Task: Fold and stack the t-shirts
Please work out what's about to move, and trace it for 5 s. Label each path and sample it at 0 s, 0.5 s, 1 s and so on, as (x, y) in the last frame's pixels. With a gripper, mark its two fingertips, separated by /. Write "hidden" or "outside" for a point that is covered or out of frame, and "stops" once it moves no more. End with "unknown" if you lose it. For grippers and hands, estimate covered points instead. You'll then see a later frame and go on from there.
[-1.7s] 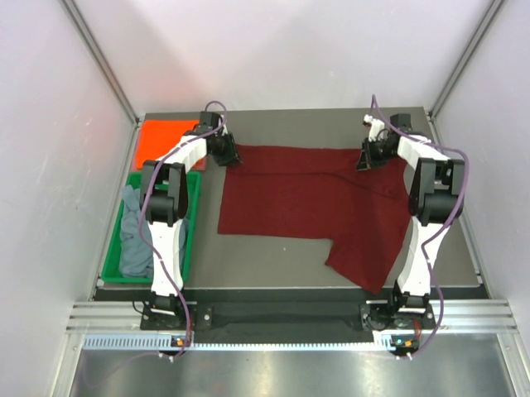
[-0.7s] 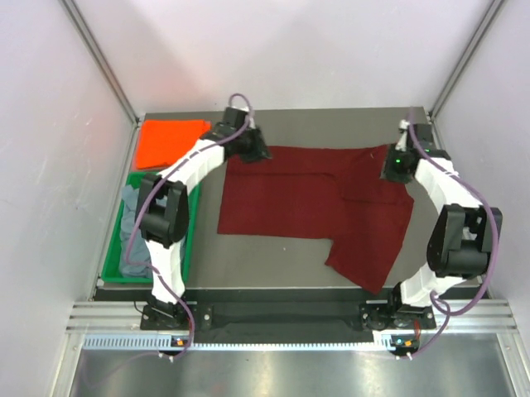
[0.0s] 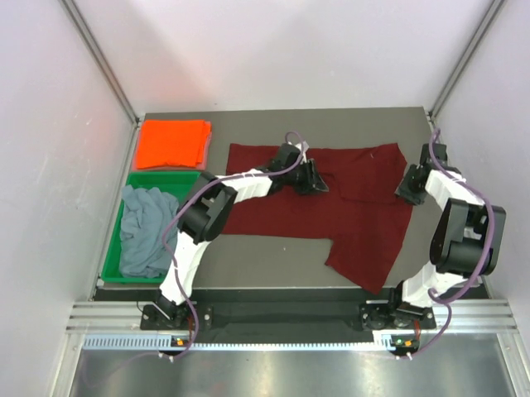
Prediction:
robot's left gripper: (321, 192)/(328, 190) (331, 189)/(338, 187) (333, 192)/(340, 190) (338, 194)/(345, 191) (342, 193)/(349, 191) (347, 190)/(347, 190) (348, 187)/(348, 187) (348, 188)/(348, 188) (347, 188)/(347, 188) (341, 193)/(341, 193) (338, 196)/(339, 196)

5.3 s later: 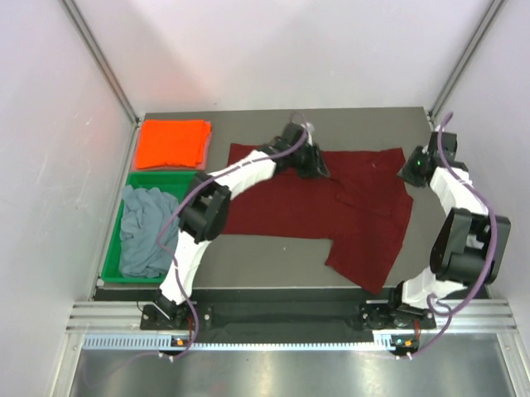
dark red t-shirt: (325, 205) (325, 205) (327, 203) (327, 203) (327, 203) (327, 203) (327, 203) (327, 203) (328, 197) (327, 188) (327, 188)
robot's left gripper: (321, 177)/(327, 175) (254, 140)/(259, 137) (247, 144)/(253, 141) (242, 138)/(251, 133) (256, 175)/(267, 173) (251, 210)/(261, 208) (261, 187)/(271, 184) (254, 188)/(263, 185) (252, 179)/(261, 176) (251, 170)/(261, 166) (247, 178)/(258, 175)
robot's right gripper: (399, 176)/(403, 179) (392, 152)/(393, 153) (401, 152)/(403, 153) (405, 142)/(418, 153) (367, 216)/(382, 225) (378, 264)/(390, 274) (374, 209)/(384, 217) (374, 185)/(376, 186) (368, 176)/(371, 176) (367, 166)/(373, 169) (382, 211)/(392, 219)

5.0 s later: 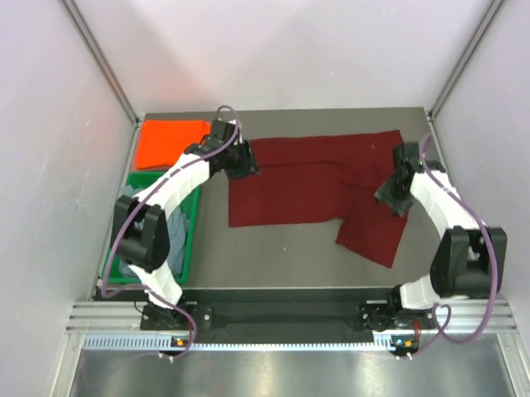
robot's left gripper: (248, 176)/(259, 172) (243, 191)/(254, 188) (243, 191)/(254, 187) (242, 191)/(252, 187) (243, 188)/(253, 184) (243, 186)/(253, 183) (232, 190)/(242, 187) (224, 225)/(234, 223) (225, 231)/(235, 227) (231, 226)/(232, 226) (233, 214)/(233, 214)
robot's right gripper: (381, 205)/(391, 213) (387, 253)/(395, 261) (389, 262)/(391, 264) (388, 258)/(393, 265) (393, 258)/(396, 262) (392, 261)/(395, 266) (393, 260)/(393, 260) (390, 239)/(390, 239) (392, 231)/(392, 231) (393, 226)/(393, 226) (398, 214)/(398, 214)

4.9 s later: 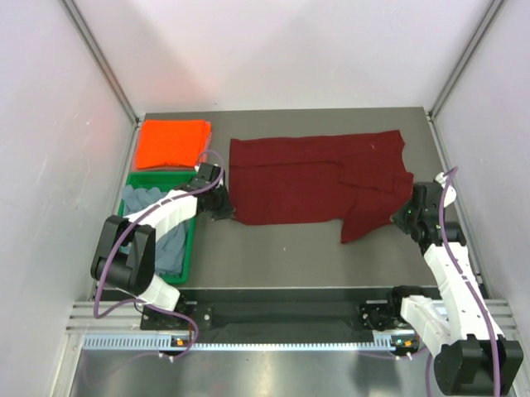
dark red t-shirt: (324, 182) (322, 179) (321, 173) (321, 168) (321, 166) stops
robot's left gripper: (233, 216)/(233, 216) (233, 207)/(233, 207) (233, 189)/(233, 189) (229, 177)/(229, 177) (228, 173)/(228, 173) (228, 171)/(228, 171) (228, 170)/(228, 170) (227, 170)/(227, 170) (226, 168)/(226, 168) (222, 169)/(229, 166) (244, 168)/(251, 166)
robot's right gripper: (397, 217)/(397, 217) (403, 198)/(403, 198) (408, 174)/(408, 174) (408, 154)/(408, 154) (404, 147)/(404, 147) (400, 142)/(400, 142) (399, 139)/(399, 139) (397, 139)/(397, 139) (393, 139)/(393, 139) (389, 133)/(397, 137) (369, 167)/(375, 172)

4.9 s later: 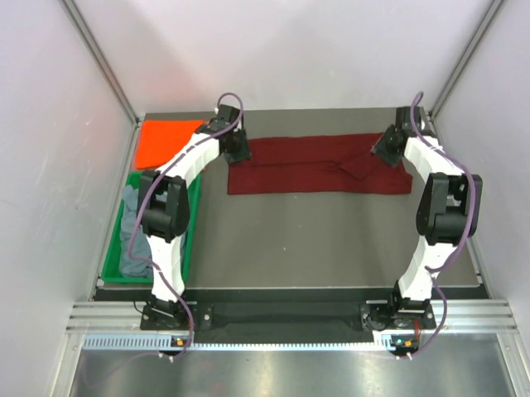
robot's left gripper: (242, 162)/(249, 160) (239, 175)/(246, 173) (238, 178)/(245, 175) (238, 178)/(245, 176) (238, 178)/(245, 176) (239, 178)/(246, 175) (239, 178)/(246, 175) (238, 178)/(245, 176) (236, 181)/(243, 179) (235, 181)/(242, 179) (225, 182)/(233, 180)
robot's right gripper: (374, 156)/(381, 161) (362, 177)/(366, 182) (361, 170)/(364, 175) (360, 175)/(363, 179) (359, 170)/(359, 170) (350, 155)/(350, 155) (345, 141)/(345, 141) (341, 142)/(344, 148) (358, 153)/(360, 155) (395, 176)/(396, 177) (403, 179)/(404, 180)

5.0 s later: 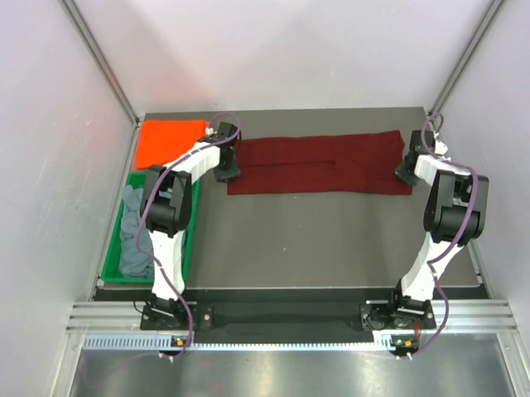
dark red t-shirt: (320, 164) (320, 164) (320, 164) (320, 165) (320, 165) (320, 165) (320, 165) (319, 166) (314, 170) (309, 175) (307, 176)
robot's left gripper: (225, 182)/(233, 180) (226, 174)/(234, 171) (230, 193)/(238, 190) (224, 192)/(232, 190) (225, 181)/(234, 178) (226, 189)/(234, 187) (224, 194)/(231, 192) (229, 193)/(229, 193) (225, 202)/(225, 202) (215, 222)/(218, 220) (217, 187)/(226, 184)
robot's right gripper: (403, 179)/(404, 180) (406, 173)/(410, 177) (409, 188)/(410, 189) (412, 194)/(414, 196) (411, 193)/(415, 196) (383, 181)/(388, 184) (368, 176)/(374, 179) (374, 176)/(380, 179) (393, 186)/(399, 190) (393, 184)/(401, 193) (381, 166)/(387, 179)

